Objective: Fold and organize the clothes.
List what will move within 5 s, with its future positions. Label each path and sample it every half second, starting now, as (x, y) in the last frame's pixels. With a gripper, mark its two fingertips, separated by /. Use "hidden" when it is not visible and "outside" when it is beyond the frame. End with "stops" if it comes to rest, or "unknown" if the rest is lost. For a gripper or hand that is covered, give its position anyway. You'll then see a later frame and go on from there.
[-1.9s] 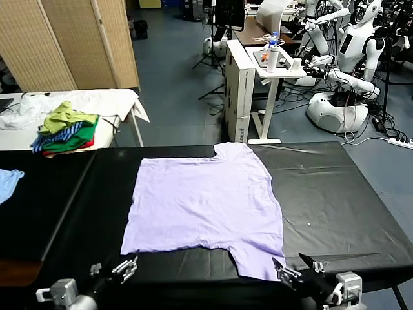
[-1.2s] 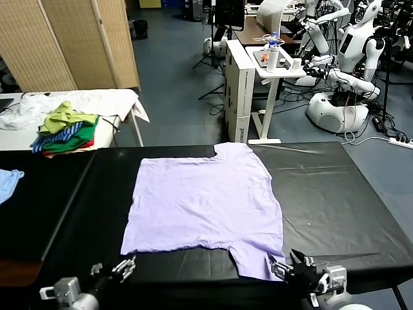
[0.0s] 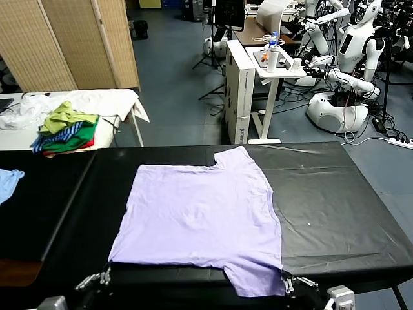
lavender T-shirt: (205, 219) (204, 211) (201, 197) (201, 195) (201, 195) (201, 196) (201, 197) (201, 204) (200, 219) (199, 222) (199, 222)
robot's left gripper: (112, 258)/(114, 258) (113, 234)/(116, 234) (119, 214)/(122, 214) (120, 214)/(122, 213) (113, 215)/(134, 213) (107, 227)/(134, 225) (116, 229)/(130, 228) (115, 241)/(118, 241) (107, 259)/(110, 258) (86, 266)/(119, 264) (110, 223)/(137, 219)
robot's right gripper: (273, 248)/(271, 248) (272, 216)/(270, 216) (263, 198)/(261, 198) (263, 197)/(260, 197) (282, 202)/(258, 207) (281, 219)/(261, 223) (273, 224)/(271, 225) (282, 243)/(279, 244) (287, 251)/(277, 254) (295, 232)/(269, 239) (289, 182)/(266, 186)

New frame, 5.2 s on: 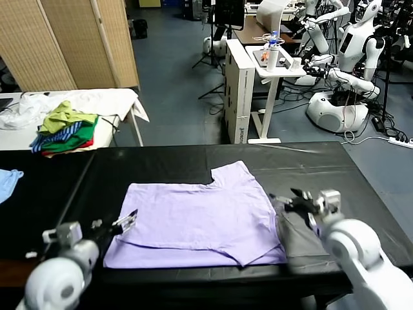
lavender T-shirt: (199, 222) (199, 222) (199, 222) (199, 222) (199, 222) (199, 221) (197, 224) (195, 231) (196, 236) stops
robot's left gripper: (116, 212)/(141, 209) (122, 188)/(144, 185) (120, 185)/(142, 182) (124, 186)/(142, 184) (133, 186)/(138, 185) (131, 181)/(133, 180) (128, 187)/(130, 187) (124, 199)/(126, 199) (118, 219)/(121, 219) (118, 235)/(121, 235) (105, 241)/(129, 240)
robot's right gripper: (283, 173)/(261, 177) (271, 166)/(251, 169) (263, 168)/(243, 172) (257, 171)/(245, 173) (250, 172)/(249, 173) (255, 167)/(253, 167) (263, 177)/(261, 177) (270, 200)/(268, 201) (269, 218)/(267, 218) (267, 224)/(265, 225) (281, 215)/(257, 223)

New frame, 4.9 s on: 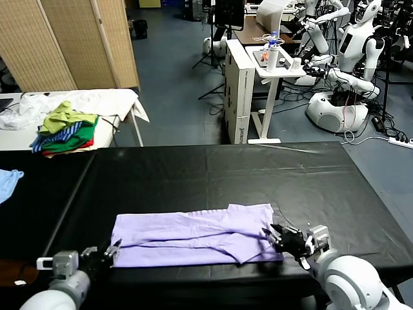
lavender T-shirt: (197, 237) (197, 237) (197, 237) (198, 234) (198, 232) (198, 231) (198, 231) (198, 231) (192, 231) (169, 230) (140, 229)
robot's left gripper: (109, 240)/(125, 239) (107, 222)/(133, 219) (113, 217)/(137, 214) (124, 216)/(130, 215) (129, 207)/(133, 207) (112, 213)/(136, 211) (106, 225)/(130, 220) (111, 228)/(133, 223) (122, 227)/(126, 226) (97, 220)/(101, 220) (65, 214)/(69, 214)
robot's right gripper: (276, 219)/(256, 227) (287, 201)/(263, 203) (278, 203)/(260, 204) (270, 203)/(268, 203) (272, 200)/(261, 201) (287, 198)/(263, 200) (290, 198)/(266, 200) stops

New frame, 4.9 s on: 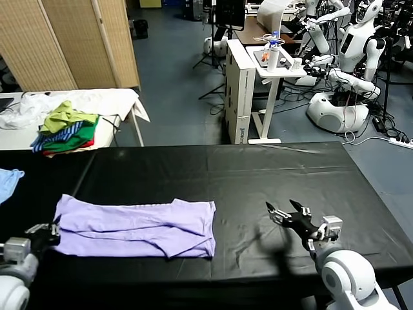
lavender T-shirt: (136, 229) (156, 229) (166, 229) (172, 228) stops
robot's left gripper: (60, 215)/(64, 215) (114, 216)/(118, 216) (159, 214)/(162, 213) (186, 210)/(189, 210) (189, 212)/(192, 211) (186, 218)/(208, 214) (144, 202)/(168, 202) (122, 206)/(148, 206) (119, 211)/(144, 210) (124, 220)/(145, 215) (128, 226)/(148, 219)
robot's right gripper: (290, 198)/(266, 200) (296, 204)/(271, 205) (298, 209)/(273, 210) (297, 211)/(273, 212) (296, 211)/(271, 212) (275, 207)/(251, 213) (242, 203)/(220, 213) (221, 197)/(199, 209) (230, 190)/(209, 200) (261, 189)/(237, 196) (269, 190)/(245, 197)

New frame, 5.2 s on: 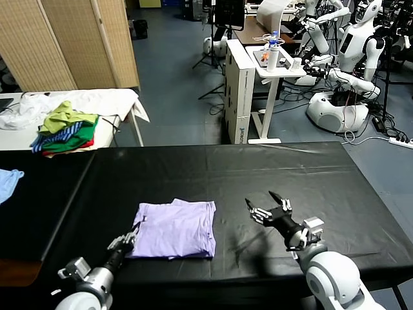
lavender T-shirt: (172, 229) (135, 223) (99, 217) (77, 212) (102, 215) (120, 218) (129, 222) (135, 224) (152, 221) (185, 215) (186, 215)
robot's left gripper: (133, 224)/(144, 220) (134, 218)/(136, 218) (89, 204)/(93, 204) (42, 184)/(46, 185) (119, 196)/(122, 196) (158, 209)/(160, 209) (159, 202)/(181, 202) (130, 196)/(157, 197) (119, 199)/(147, 198) (118, 203)/(146, 203) (116, 207)/(144, 206)
robot's right gripper: (269, 190)/(245, 196) (272, 190)/(247, 197) (270, 192)/(246, 198) (264, 194)/(241, 200) (268, 199)/(244, 206) (263, 200)/(239, 206) (234, 206)/(212, 210) (189, 212)/(167, 218) (175, 219)/(170, 220) (213, 208)/(210, 209) (244, 196)/(222, 206)

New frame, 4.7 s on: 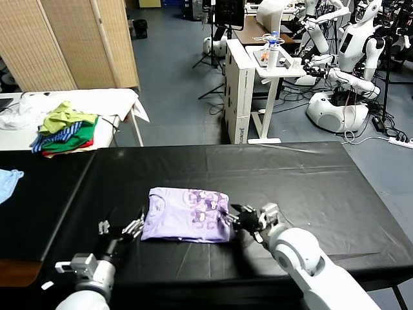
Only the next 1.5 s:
robot's left gripper: (118, 206)/(146, 205) (111, 210)/(140, 209) (101, 233)/(131, 232) (97, 250)/(129, 248)
robot's right gripper: (225, 204)/(217, 208) (254, 193)/(231, 203) (285, 210)/(259, 217) (303, 235)/(273, 240)

